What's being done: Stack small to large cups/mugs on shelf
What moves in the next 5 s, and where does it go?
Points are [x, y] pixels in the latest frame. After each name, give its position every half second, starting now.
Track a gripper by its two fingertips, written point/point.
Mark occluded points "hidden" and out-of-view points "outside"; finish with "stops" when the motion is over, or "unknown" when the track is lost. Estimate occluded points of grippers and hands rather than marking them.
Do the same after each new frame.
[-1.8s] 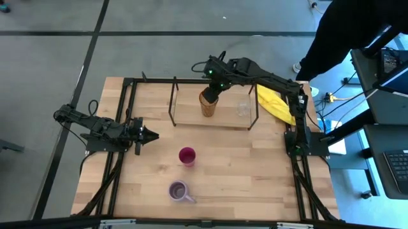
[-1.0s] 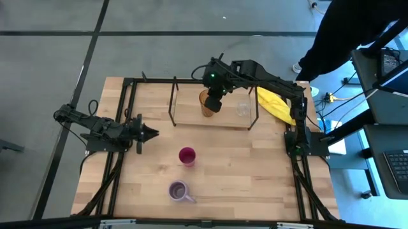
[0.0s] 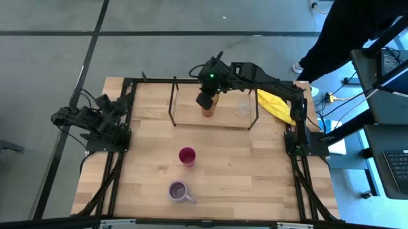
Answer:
robot's left gripper: [133, 93]/[131, 94] [150, 93]/[151, 96] [193, 90]/[193, 90] [198, 80]/[198, 81] [199, 76]/[199, 76] [205, 74]/[205, 74] [212, 77]/[212, 77] [222, 70]/[222, 70] [214, 79]/[213, 80] [217, 86]/[217, 86] [210, 86]/[210, 86]
robot's right gripper: [200, 90]/[202, 87] [189, 59]/[190, 55] [217, 81]/[218, 77] [250, 62]/[252, 59] [257, 66]/[259, 63] [282, 71]/[283, 67] [289, 71]/[290, 67] [281, 71]/[282, 68] [272, 72]/[273, 70] [269, 77]/[271, 74] [269, 82]/[271, 79]

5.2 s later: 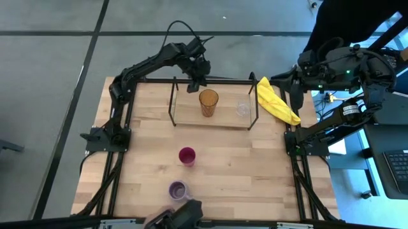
amber textured tumbler: [208, 102] [208, 102] [208, 102] [208, 102] [206, 104] [204, 105] [198, 104] [189, 97] [186, 96] stops
robot's left gripper: [206, 84]/[206, 86] [207, 84]/[206, 88] [204, 87]/[204, 91] [201, 89]/[203, 93] [202, 93]/[204, 96] [200, 94]/[201, 97] [193, 94]/[193, 94] [188, 87]/[188, 87] [185, 86]/[185, 86] [184, 86]/[184, 86] [186, 91]/[186, 91]

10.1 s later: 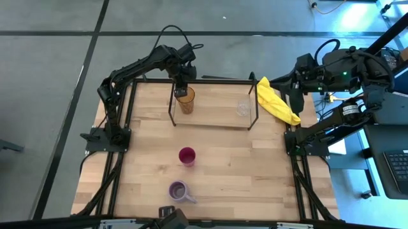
robot's left gripper: [186, 89]/[186, 90] [185, 89]/[185, 90] [188, 86]/[188, 89] [185, 108]/[185, 111] [180, 113]/[181, 116] [170, 137]/[172, 140] [174, 153]/[176, 155] [176, 153]/[179, 155] [175, 152]/[181, 153] [178, 153]/[184, 155] [179, 153]/[183, 154]
robot's right gripper: [270, 86]/[271, 83] [273, 85]/[274, 82] [279, 83]/[280, 80] [283, 83]/[284, 80] [286, 92]/[286, 88] [286, 92]/[286, 88] [286, 92]/[286, 89] [287, 97]/[286, 93] stops

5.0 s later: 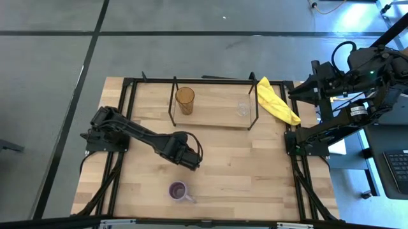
magenta plastic cup: hidden [205, 155] [207, 136] [207, 113] [209, 105] [210, 106] [210, 107] [211, 109] [211, 109] [210, 105] [211, 105]
robot's left gripper: [179, 153]/[183, 154] [186, 155]/[186, 155] [203, 129]/[203, 129] [205, 98]/[205, 98] [211, 96]/[211, 96] [209, 94]/[209, 94] [210, 98]/[210, 98] [211, 100]/[211, 100] [211, 99]/[211, 99] [210, 95]/[210, 95] [211, 96]/[211, 96]
robot's right gripper: [288, 98]/[287, 94] [290, 100]/[290, 96] [292, 99]/[292, 95] [291, 94]/[291, 91] [282, 86]/[283, 82] [267, 90]/[268, 87] [256, 90]/[257, 88] [272, 55]/[275, 53] [254, 70]/[257, 69] [237, 82]/[238, 81] [223, 88]/[224, 88]

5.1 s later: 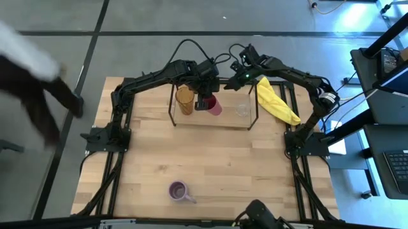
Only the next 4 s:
robot's right gripper: [223, 89]/[224, 89] [217, 92]/[218, 91] [219, 94]/[220, 94] [220, 94]/[220, 94] [220, 96]/[220, 96] [222, 99]/[222, 99] [218, 100]/[218, 100] [216, 103]/[216, 103] [215, 103]/[215, 103]

